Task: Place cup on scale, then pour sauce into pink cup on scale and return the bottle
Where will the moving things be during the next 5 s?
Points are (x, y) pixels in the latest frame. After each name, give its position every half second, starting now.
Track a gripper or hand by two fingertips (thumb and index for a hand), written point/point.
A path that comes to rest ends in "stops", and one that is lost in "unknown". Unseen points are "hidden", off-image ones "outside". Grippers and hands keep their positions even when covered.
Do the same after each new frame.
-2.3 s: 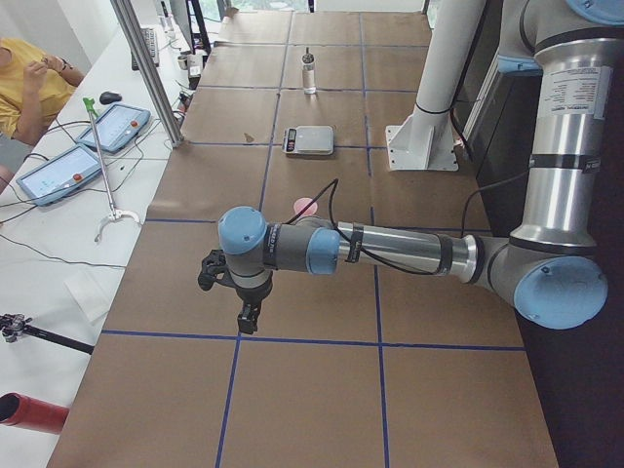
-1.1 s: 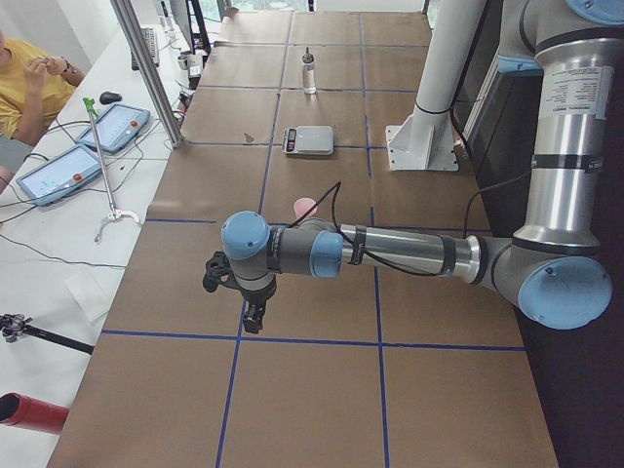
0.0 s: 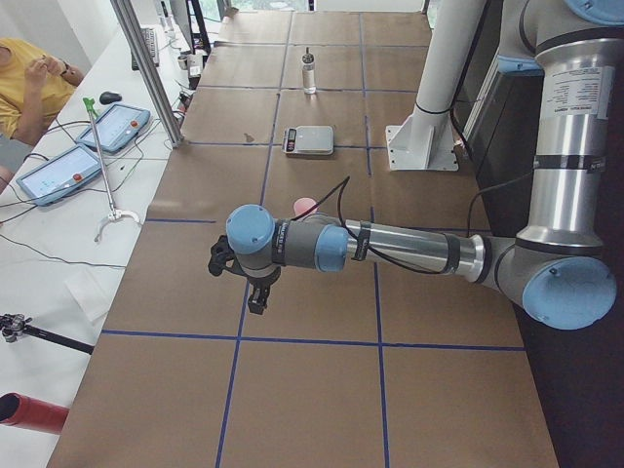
pink cup: (305, 213) (305, 213) hidden hidden hidden (305, 213) (302, 203) (297, 185) (303, 161) (309, 137) (313, 125)
robot's left gripper: (263, 304)/(274, 271) (260, 286)/(272, 253) (265, 262)/(275, 232) (286, 232)/(288, 206) (301, 225)/(302, 201) (307, 226)/(308, 205) (307, 220)/(307, 217) (303, 196)/(302, 195) (312, 136)/(311, 136) (318, 127)/(318, 126) (318, 128)/(318, 128)

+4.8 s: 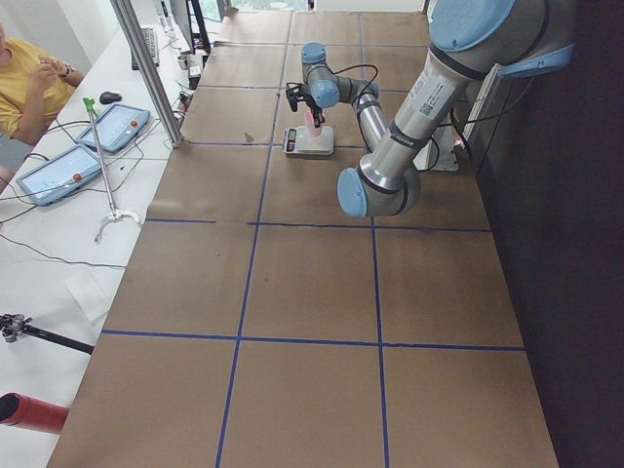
robot's left gripper: (318, 127)/(318, 127) (318, 129)/(318, 129) (318, 131)/(317, 128) (318, 120)/(315, 110) (301, 109)/(298, 98) (289, 112)/(285, 100) (273, 125)/(271, 112) (254, 143)/(257, 130) (239, 167)/(245, 155) stops
robot's right gripper: (314, 8)/(312, 4) (314, 8)/(312, 4) (314, 8)/(312, 5) (315, 7)/(313, 6) (315, 10)/(312, 8) (318, 35)/(314, 32) (327, 65)/(324, 57) (327, 74)/(326, 63) (322, 76)/(322, 65) (316, 78)/(316, 66) (310, 80)/(311, 68)

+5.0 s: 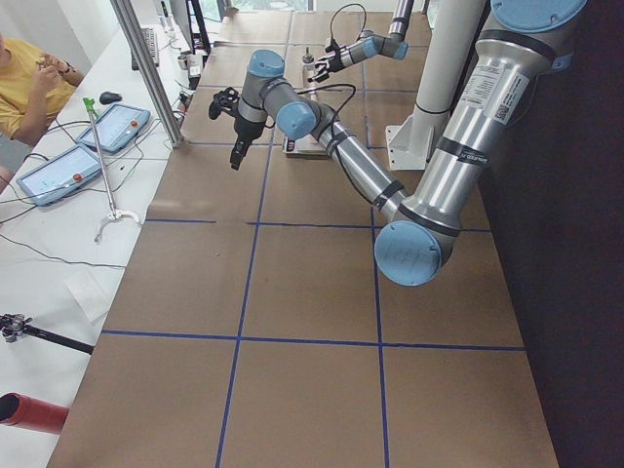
clear glass sauce bottle: (308, 73) (308, 73) (306, 73) (303, 72) (301, 73) (301, 76) (301, 79) (301, 84) stops
human hand on the left: (53, 68)/(59, 71) (51, 65)/(56, 68) (51, 65)/(56, 68) (51, 66)/(56, 69) (50, 66)/(55, 69) (47, 65)/(52, 67) (44, 63)/(49, 65) (28, 59)/(29, 57) (8, 55)/(3, 49) stops
robot's right gripper: (309, 80)/(311, 69) (306, 80)/(308, 69) (305, 80)/(306, 72) (300, 78)/(300, 70) (296, 84)/(295, 74) (295, 87)/(293, 76) (297, 95)/(293, 82) (296, 98)/(292, 83) (301, 99)/(296, 85) (302, 96)/(297, 83) (300, 93)/(295, 81)

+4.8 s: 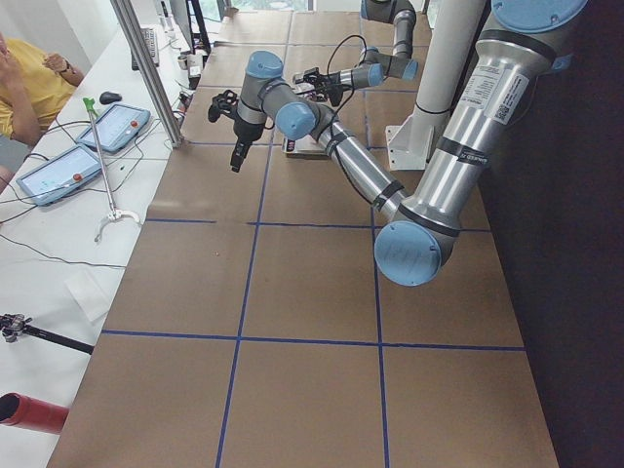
clear glass sauce bottle: (302, 86) (302, 84) (301, 83) (302, 83) (303, 85) (306, 82) (309, 80) (313, 73) (316, 67) (316, 70) (316, 73)
human hand on the left: (8, 55)/(3, 50) (9, 55)/(3, 50) (9, 55)/(4, 51) (22, 59)/(20, 56) (46, 65)/(50, 66) stops
robot's right gripper: (301, 94)/(296, 82) (300, 92)/(295, 81) (298, 89)/(294, 79) (297, 85)/(293, 76) (297, 87)/(293, 76) (302, 98)/(298, 82) (304, 98)/(302, 85) (309, 82)/(308, 72) (312, 75)/(312, 67) (313, 78)/(313, 70) (313, 82)/(313, 74)

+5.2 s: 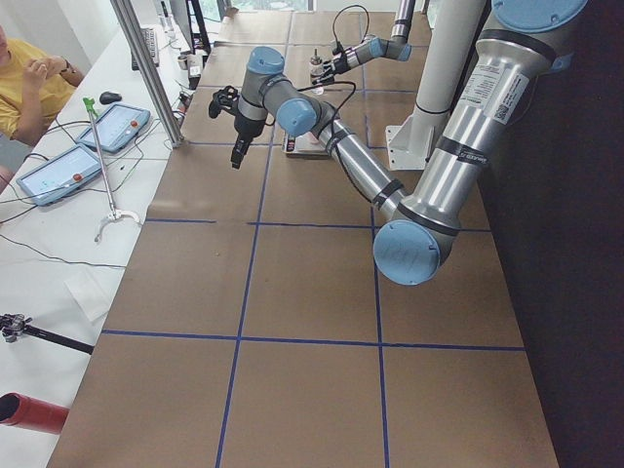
robot's left gripper: (236, 168)/(243, 155) (236, 167)/(243, 154) (236, 166)/(243, 153) (236, 166)/(243, 153) (237, 167)/(243, 154) (236, 168)/(242, 155) (235, 187)/(244, 174) (225, 218)/(237, 203) (224, 252)/(236, 235) (224, 299)/(241, 269) (227, 315)/(242, 283)
robot's right gripper: (313, 82)/(313, 74) (314, 83)/(313, 75) (315, 84)/(314, 74) (321, 85)/(319, 74) (330, 82)/(327, 71) (335, 77)/(331, 67) (334, 66)/(331, 56) (321, 56)/(318, 46) (295, 42)/(293, 31) (281, 12)/(278, 2) outside

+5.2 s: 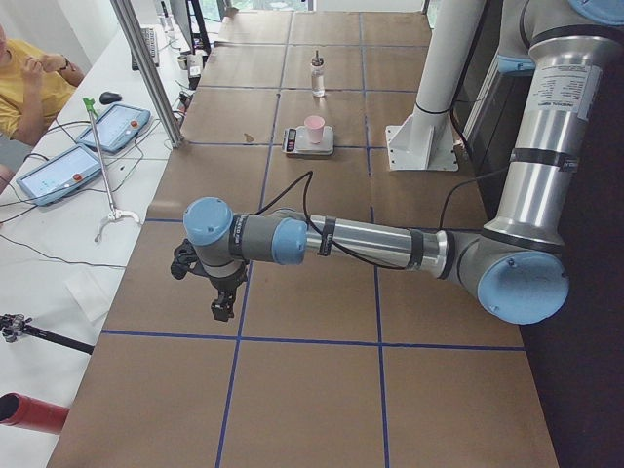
robot's left gripper: (231, 314)/(243, 281) (243, 323)/(252, 289) (237, 309)/(249, 276) (252, 319)/(264, 286) (232, 290)/(243, 258) (230, 288)/(243, 257) (242, 295)/(255, 262) (238, 314)/(250, 280) (239, 335)/(250, 300) (244, 343)/(254, 308) (240, 337)/(252, 302)
robot's right gripper: (305, 1)/outside (316, 11)/(315, 4) stops

